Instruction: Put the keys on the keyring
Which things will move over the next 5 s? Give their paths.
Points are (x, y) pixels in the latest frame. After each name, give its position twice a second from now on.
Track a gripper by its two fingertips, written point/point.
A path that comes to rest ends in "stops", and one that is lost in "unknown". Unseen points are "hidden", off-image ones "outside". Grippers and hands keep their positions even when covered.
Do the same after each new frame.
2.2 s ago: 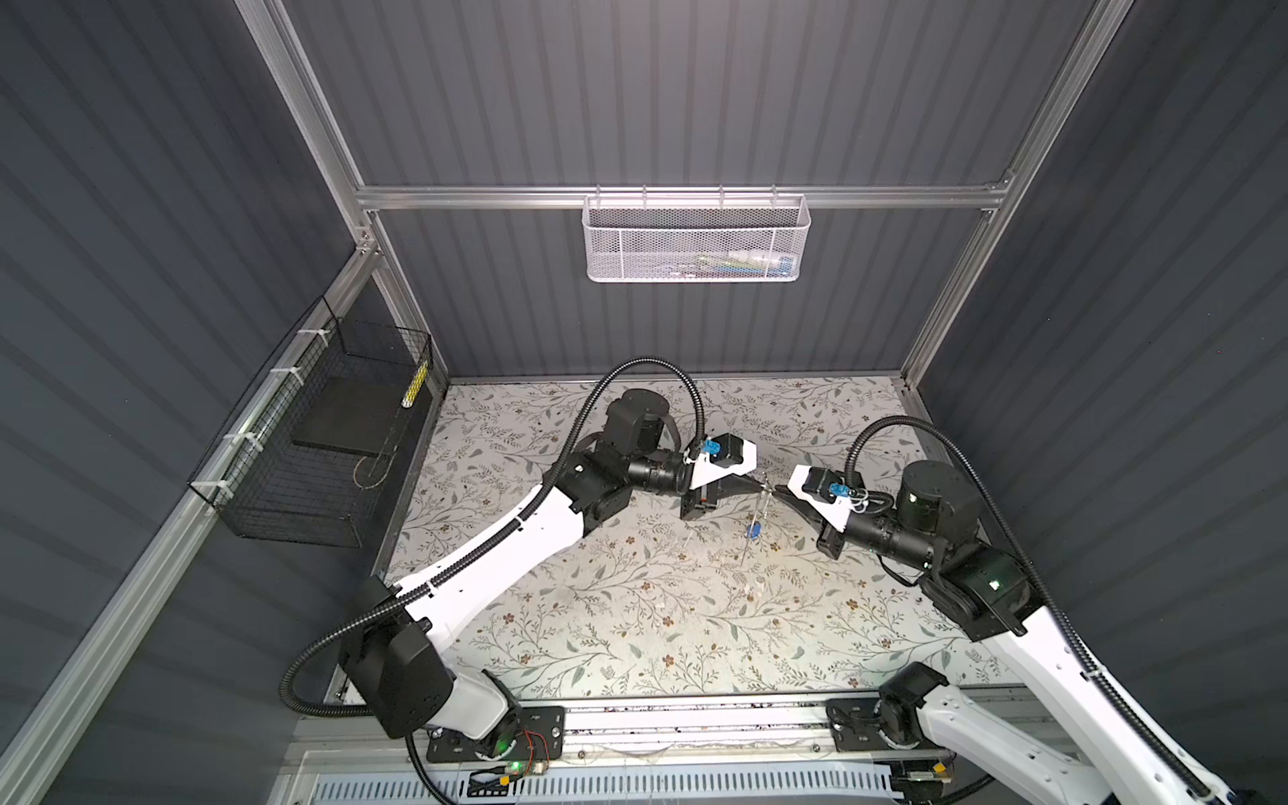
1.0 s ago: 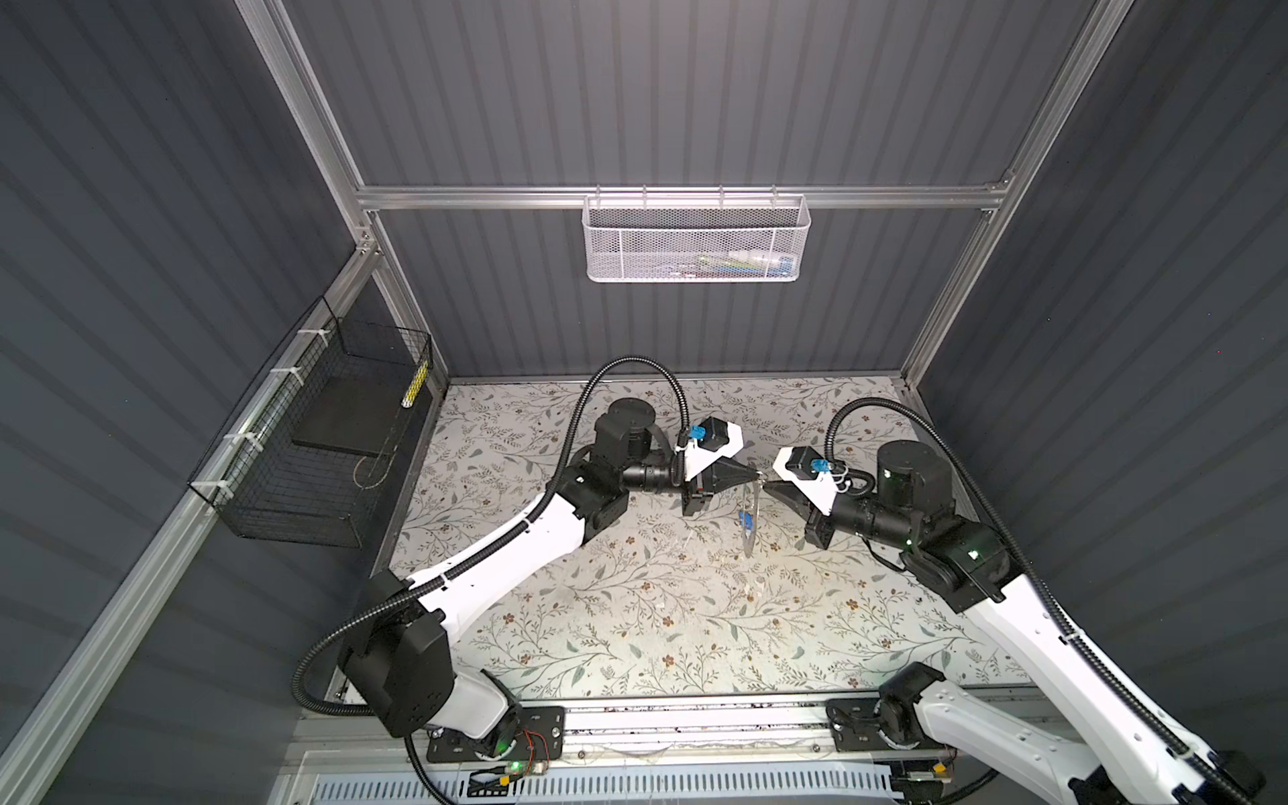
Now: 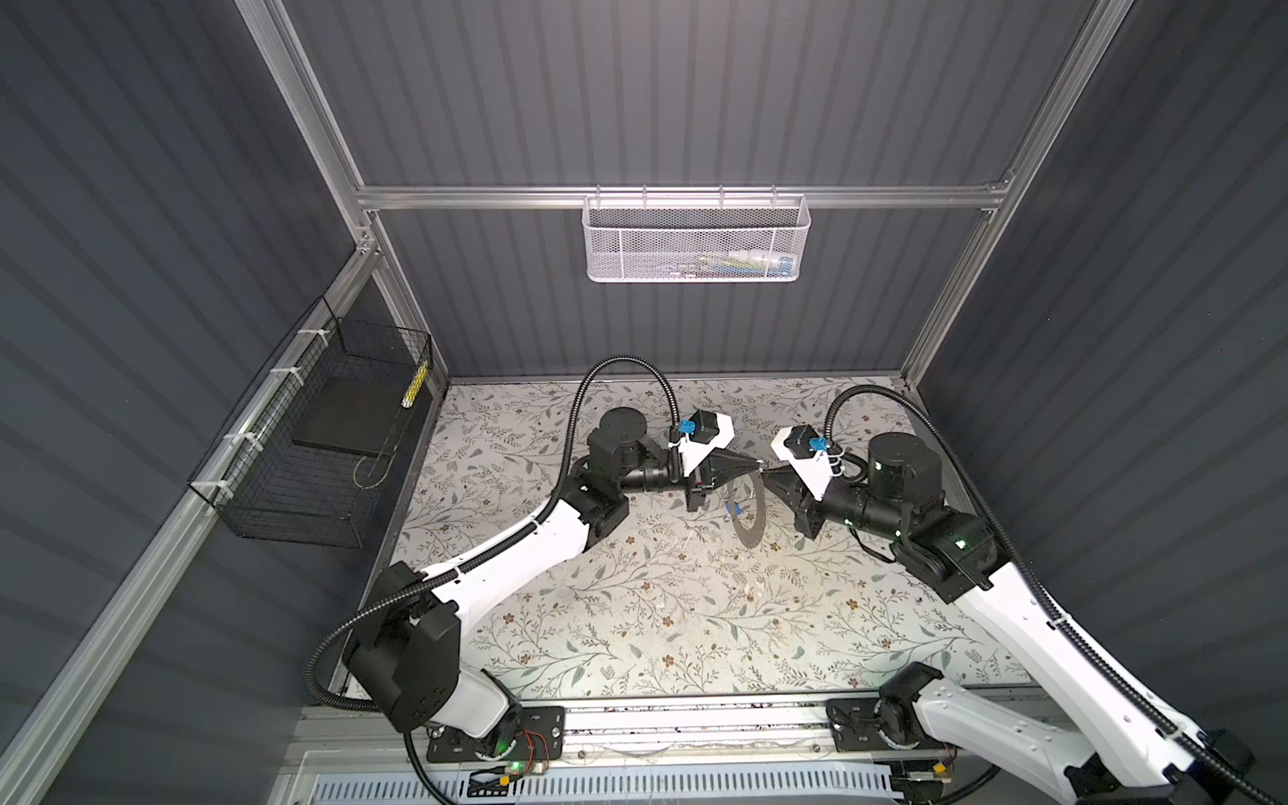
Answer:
large flat metal keyring: (749, 509) (752, 522) (747, 533) (752, 535) (754, 533) (757, 534) (756, 547) (754, 551) (753, 551) (758, 550) (760, 530)
key with blue tag: (735, 507) (743, 520) (737, 528) (740, 528) (742, 529) (748, 531) (757, 540) (744, 544) (743, 545) (749, 542) (752, 535)
robot's left gripper: (758, 465)/(758, 465) (758, 478)/(758, 478) (756, 488)/(756, 488) (756, 490)/(756, 490) (757, 488)/(757, 488) (757, 480)/(757, 493) (758, 468)/(757, 488) (766, 492)/(764, 511) (766, 499)/(764, 510) (766, 505)/(766, 506) (763, 492)/(763, 492)
robot's right gripper: (757, 478)/(758, 476) (777, 494)/(782, 484) (770, 495)/(774, 486) (765, 492)/(767, 487) (763, 491)/(764, 489) (764, 492)/(764, 491) (771, 506)/(771, 505) (770, 513)/(770, 513) (769, 513)/(769, 513) (769, 511)/(769, 511) (786, 509)/(795, 491)

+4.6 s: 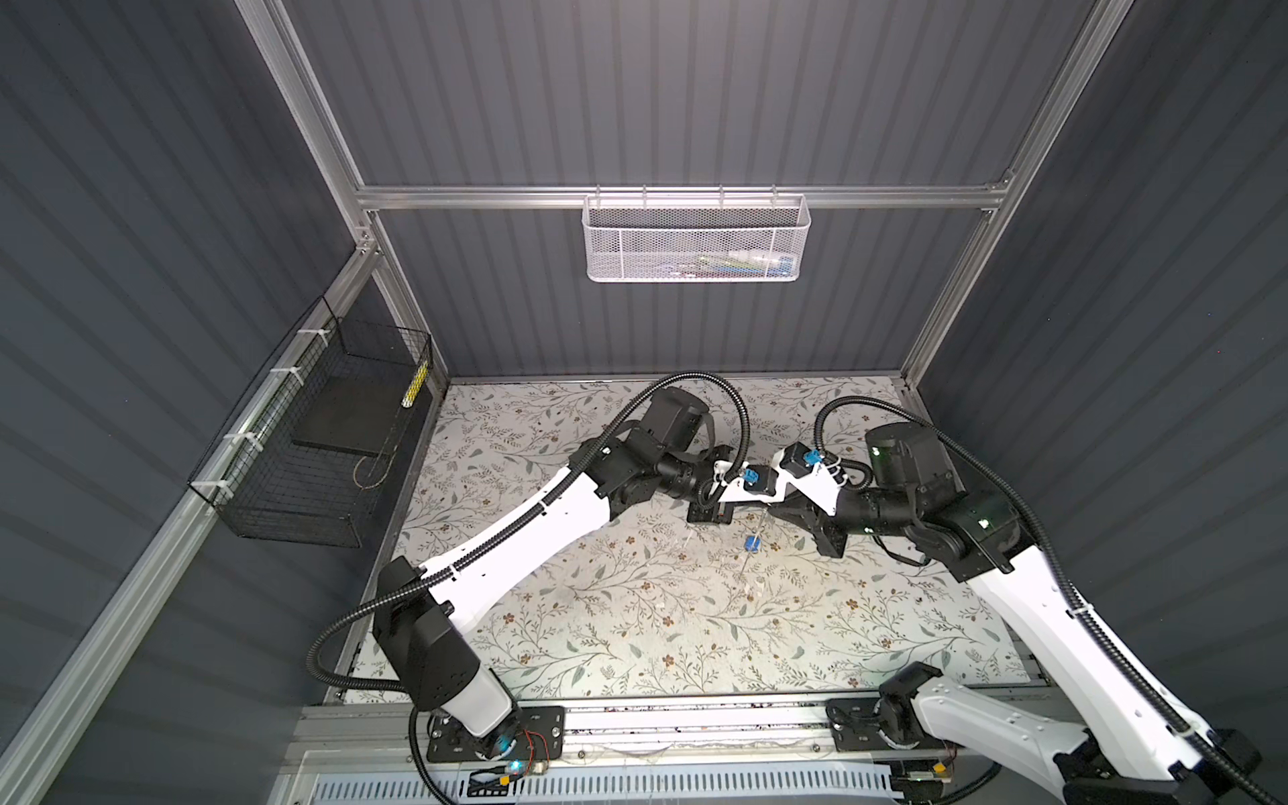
large flat metal keyring: (759, 549) (761, 525) (760, 511) (765, 503) (762, 501) (756, 497) (752, 494) (752, 501) (747, 512) (763, 515) (715, 510)
key with blue tag: (751, 541) (753, 533) (731, 493) hidden (747, 517) hidden hidden (747, 509) hidden (739, 526) (737, 531)
robot's left gripper: (767, 505)/(767, 506) (758, 482)/(758, 482) (766, 466)/(766, 466) (769, 457)/(769, 457) (769, 453)/(769, 454) (768, 451)/(768, 451) (765, 451)/(765, 452) (761, 462)/(761, 462) (757, 471)/(757, 471) (749, 467)/(751, 478) (657, 437)/(680, 463)
robot's right gripper: (770, 510)/(770, 510) (790, 514)/(800, 495) (773, 491)/(783, 475) (768, 475)/(774, 467) (767, 466)/(770, 463) (758, 468)/(758, 468) (764, 468)/(765, 467) (770, 471)/(770, 470) (775, 471)/(776, 470) (775, 476)/(775, 475) (728, 491)/(728, 490)

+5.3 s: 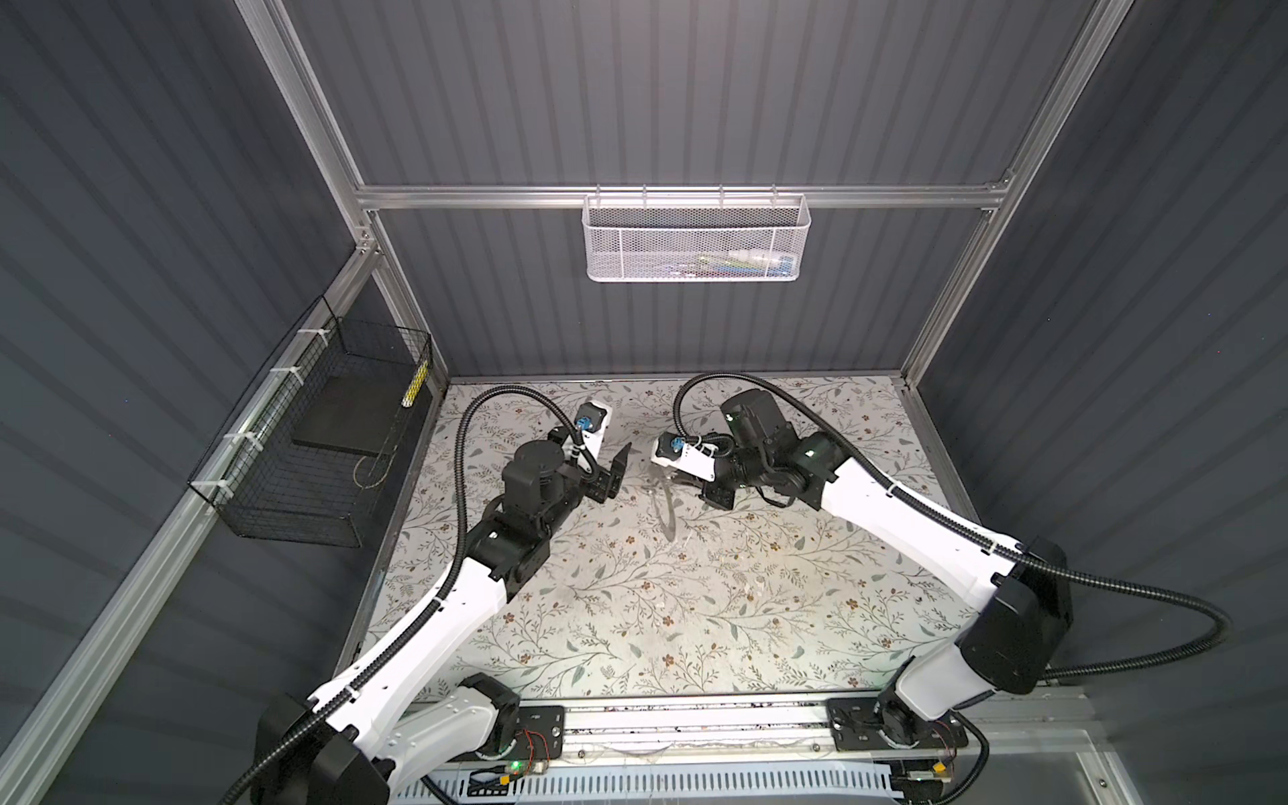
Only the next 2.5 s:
large flat metal keyring: (664, 505) (676, 549) (704, 563) (721, 566) stops
robot's left gripper: (590, 426)/(629, 446) (584, 446)/(623, 461) (603, 450)/(640, 466) (615, 454)/(650, 471) (616, 453)/(654, 472) (570, 451)/(615, 466)
robot's right gripper: (675, 480)/(675, 480) (685, 510)/(685, 510) (733, 527)/(733, 526) (755, 537)/(755, 536) (766, 540)/(773, 522) (787, 502)/(820, 476)

